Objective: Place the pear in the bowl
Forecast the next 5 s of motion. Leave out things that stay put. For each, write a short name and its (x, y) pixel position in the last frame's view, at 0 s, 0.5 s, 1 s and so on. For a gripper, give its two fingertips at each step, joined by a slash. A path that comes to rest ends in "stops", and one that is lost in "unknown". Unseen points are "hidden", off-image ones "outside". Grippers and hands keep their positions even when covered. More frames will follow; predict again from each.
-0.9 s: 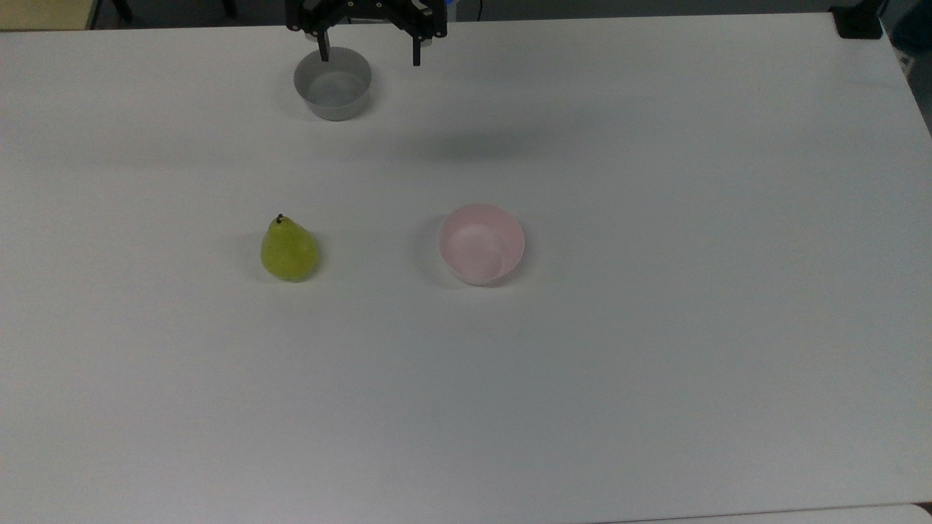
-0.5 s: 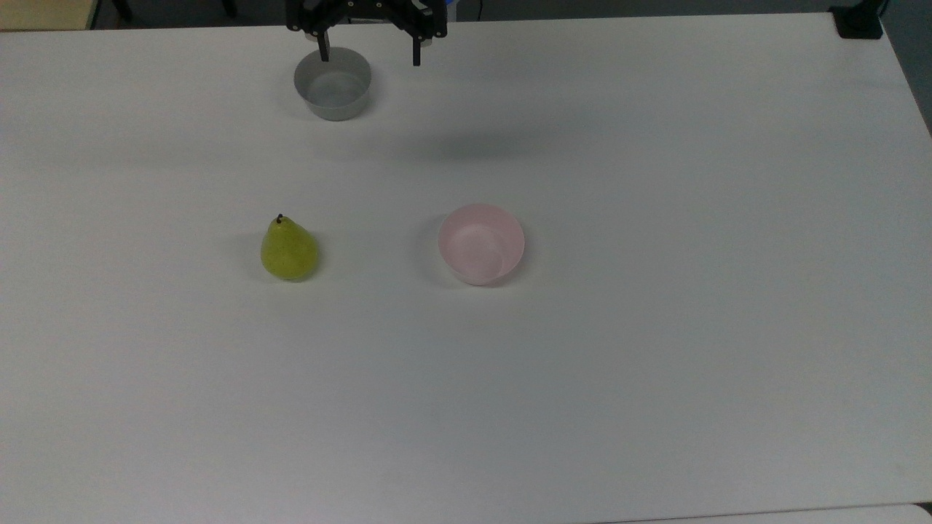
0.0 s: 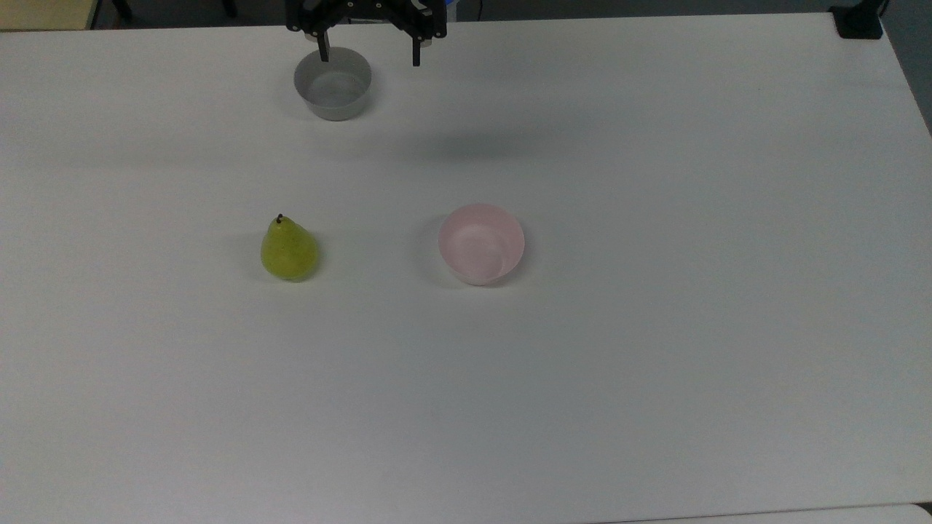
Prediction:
green pear: (290, 249) (290, 249) (290, 249) (290, 249) (290, 249) (290, 249) (290, 249) (290, 249) (289, 250) (282, 233) (266, 199)
gripper: (330, 56)/(412, 60) (271, 55)/(353, 56) (198, 78)/(281, 80) (203, 118)/(286, 118) (224, 169)/(302, 167) (248, 214)/(318, 210) (257, 243)/(323, 239) (260, 245)/(316, 241) (266, 246)/(309, 243) (262, 236)/(306, 233) (233, 183)/(284, 182)

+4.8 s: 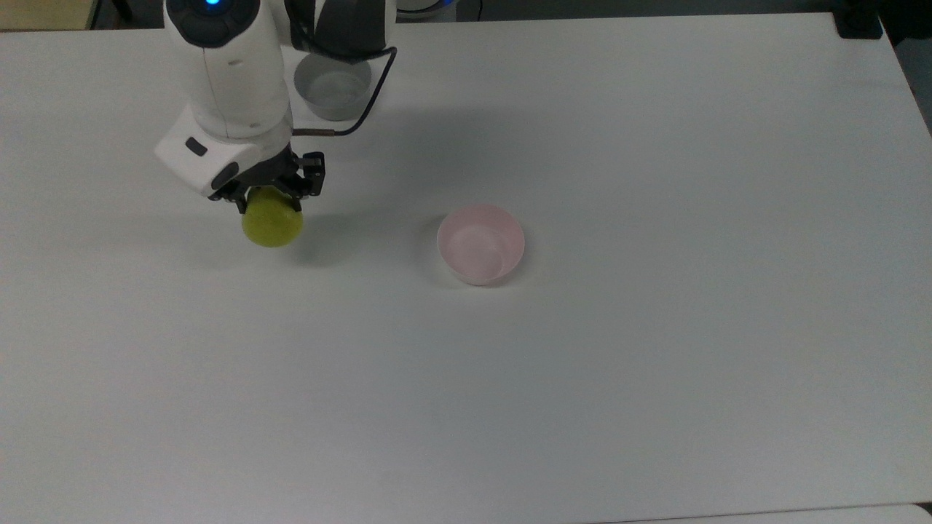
green pear: (271, 214) (258, 169) (317, 160) (425, 162) (486, 164) (497, 192) (492, 221) (481, 235) (476, 241) stops
gripper: (247, 209)/(295, 207) (221, 145)/(274, 145) (285, 153)/(337, 151) (397, 155)/(449, 151) (473, 151)/(523, 145) (477, 189)/(524, 182) (470, 220)/(513, 213) (461, 236)/(502, 230) (455, 239)/(496, 233) (449, 238)/(504, 231) (443, 225)/(507, 218)

